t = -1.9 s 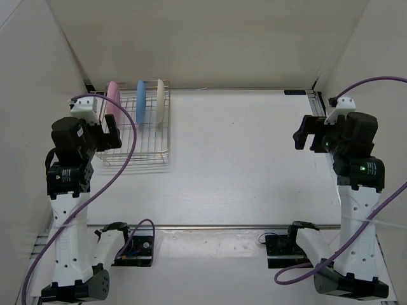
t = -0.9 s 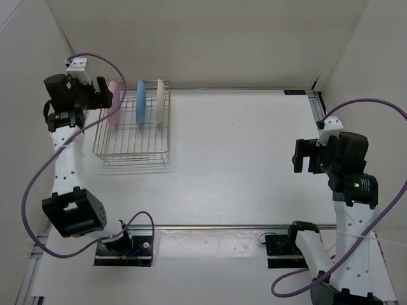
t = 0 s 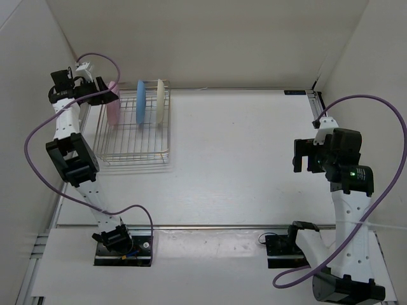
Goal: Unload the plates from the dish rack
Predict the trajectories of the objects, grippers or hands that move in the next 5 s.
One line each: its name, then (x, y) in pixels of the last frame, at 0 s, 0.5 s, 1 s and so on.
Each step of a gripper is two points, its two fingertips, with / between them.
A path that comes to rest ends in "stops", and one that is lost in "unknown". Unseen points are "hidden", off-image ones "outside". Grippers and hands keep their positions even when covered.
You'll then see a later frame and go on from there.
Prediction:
pink plate: (113, 103) (114, 104) (114, 103) (93, 78) (152, 107) (187, 131) (226, 136) (244, 139) (247, 140) (243, 134) (237, 126)
robot's left gripper: (109, 98)/(118, 97) (112, 99)/(113, 99) (112, 99)/(112, 99) (103, 79)/(103, 79) (159, 119)/(159, 119) (180, 169)/(180, 169) (222, 169)/(221, 169) (244, 168)/(244, 168) (243, 172)/(242, 174) (240, 139)/(235, 164) (123, 89)/(145, 104)
robot's right gripper: (294, 161)/(321, 159) (294, 161)/(321, 159) (295, 161)/(321, 159) (292, 161)/(318, 158) (291, 144)/(317, 141) (285, 119)/(307, 113) (271, 119)/(289, 108) (263, 136)/(274, 130) (270, 129)/(270, 129) (266, 126)/(266, 126) (258, 122)/(258, 122)

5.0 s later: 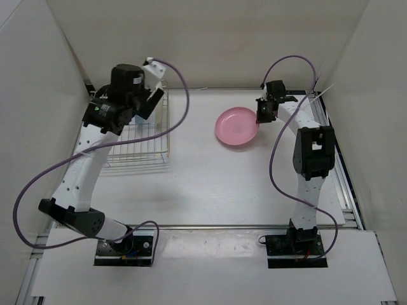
blue plate: (139, 103) (139, 103) (139, 103) (139, 103) (139, 103) (138, 103) (137, 99) (160, 102) (188, 127) (215, 144) (232, 146)
robot's left gripper: (123, 89)/(145, 104) (110, 109)/(132, 114) (104, 99)/(121, 102) (124, 104)/(133, 104) (138, 102)/(143, 102) (137, 101)/(137, 101) (136, 100)/(137, 100) (128, 85)/(128, 85) (183, 171)/(183, 171) (213, 175)/(213, 175) (229, 172)/(229, 172)
robot's right gripper: (258, 122)/(258, 122) (252, 122)/(268, 122) (268, 116)/(289, 116) (270, 143)/(290, 137) (272, 146)/(293, 140) (271, 147)/(293, 141) (272, 148)/(293, 143) (272, 145)/(294, 140) (268, 122)/(290, 112) (253, 135)/(270, 121) (251, 141)/(261, 133)

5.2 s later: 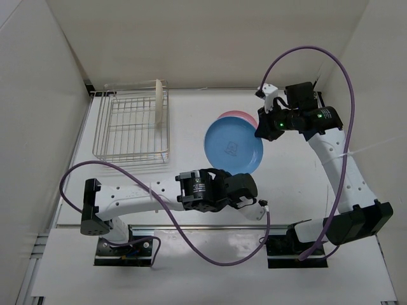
blue plate: (233, 146) (235, 143) (234, 128) (236, 116) (237, 120) (237, 124) stops
robot's left gripper: (228, 175)/(228, 175) (230, 151)/(222, 172) (175, 84)/(188, 109) (108, 101)/(132, 116) (115, 104)/(139, 118) (116, 104)/(140, 119) (116, 115)/(139, 125) (130, 105)/(146, 110) (144, 97)/(153, 98) (153, 96)/(159, 97) (157, 99)/(159, 99)
robot's right gripper: (256, 134)/(256, 134) (257, 130)/(257, 130) (257, 115)/(257, 115) (259, 111)/(259, 111) (257, 116)/(257, 116) (255, 118)/(259, 118) (251, 115)/(268, 113) (274, 120)/(295, 116) (273, 133)/(294, 129) stops

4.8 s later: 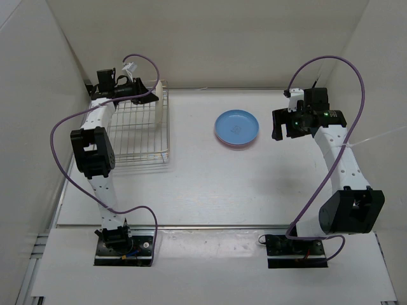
cream plate: (159, 102) (159, 101) (154, 93) (182, 101) (201, 156) (225, 154) (235, 152) (238, 151) (237, 133) (237, 113) (237, 116)
robot's left gripper: (156, 98)/(159, 99) (159, 99)/(160, 99) (156, 97)/(156, 97) (159, 84)/(159, 84) (177, 186)/(177, 186) (210, 178)/(209, 178) (227, 177)/(226, 177) (227, 171)/(223, 178) (201, 97)/(206, 123) (104, 107)/(130, 120) (123, 123)/(145, 129)
robot's right gripper: (274, 136)/(294, 132) (274, 136)/(294, 132) (274, 137)/(294, 133) (273, 135)/(293, 131) (268, 131)/(286, 124) (254, 139)/(268, 128) (253, 140)/(261, 133) (257, 134)/(257, 134) (259, 124)/(259, 124) (259, 108)/(259, 108) (258, 112)/(258, 112)

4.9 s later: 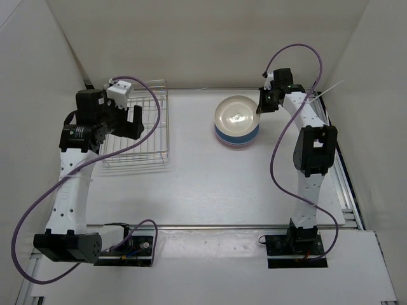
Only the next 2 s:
cream plate: (237, 116) (236, 122) (237, 125) stops
robot's left gripper: (121, 121)/(143, 127) (125, 120)/(146, 126) (126, 116)/(146, 123) (120, 121)/(141, 126) (99, 129)/(120, 125)
robot's right gripper: (258, 112)/(258, 112) (256, 117)/(256, 117) (254, 119)/(258, 119) (249, 115)/(267, 115) (309, 112)/(334, 116)

